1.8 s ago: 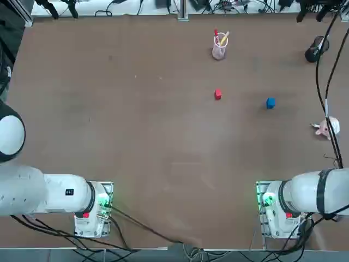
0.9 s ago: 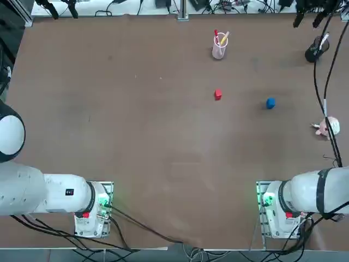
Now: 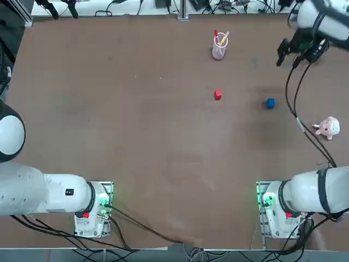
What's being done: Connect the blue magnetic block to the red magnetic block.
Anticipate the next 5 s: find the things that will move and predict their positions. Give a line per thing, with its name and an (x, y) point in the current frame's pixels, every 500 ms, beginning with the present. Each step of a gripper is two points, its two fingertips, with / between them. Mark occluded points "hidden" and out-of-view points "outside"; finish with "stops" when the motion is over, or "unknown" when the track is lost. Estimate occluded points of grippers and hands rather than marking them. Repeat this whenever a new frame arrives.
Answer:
blue magnetic block: (270, 103) (270, 103) (270, 103) (270, 103) (270, 102) (271, 96) (270, 91) (267, 90) stops
right gripper: (278, 65)/(294, 67) (270, 85)/(285, 87) (267, 93)/(281, 95) (264, 101)/(277, 103) (265, 102)/(276, 104) (266, 97)/(275, 98) (265, 92)/(274, 93) (262, 91)/(271, 93) (259, 89)/(270, 90) (259, 82)/(272, 83) (250, 71)/(264, 70)

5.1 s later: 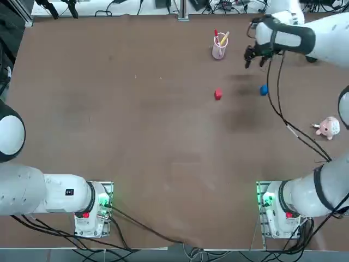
red magnetic block: (218, 94) (218, 94) (218, 94) (219, 94) (220, 94) (225, 86) (236, 79) (251, 77) (255, 80) (255, 85) (256, 87)
right gripper: (246, 68)/(261, 67) (225, 79)/(239, 78) (214, 90)/(227, 87) (213, 94)/(225, 92) (215, 95)/(224, 94) (220, 86)/(228, 89) (233, 77)/(239, 84) (249, 74)/(253, 83) (253, 77)/(257, 86) (254, 81)/(257, 91) (254, 83)/(258, 93)

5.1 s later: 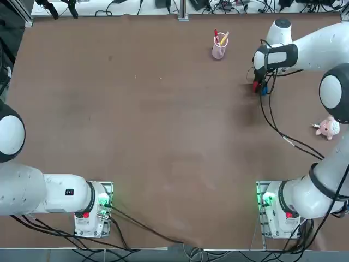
right gripper: (255, 83)/(258, 93) (255, 84)/(258, 93) (255, 84)/(258, 94) (255, 84)/(259, 94) (255, 85)/(259, 94) (254, 80)/(260, 90) (253, 69)/(262, 81) (256, 53)/(269, 63) (267, 38)/(282, 45) (281, 31)/(298, 34) (289, 25)/(307, 25)

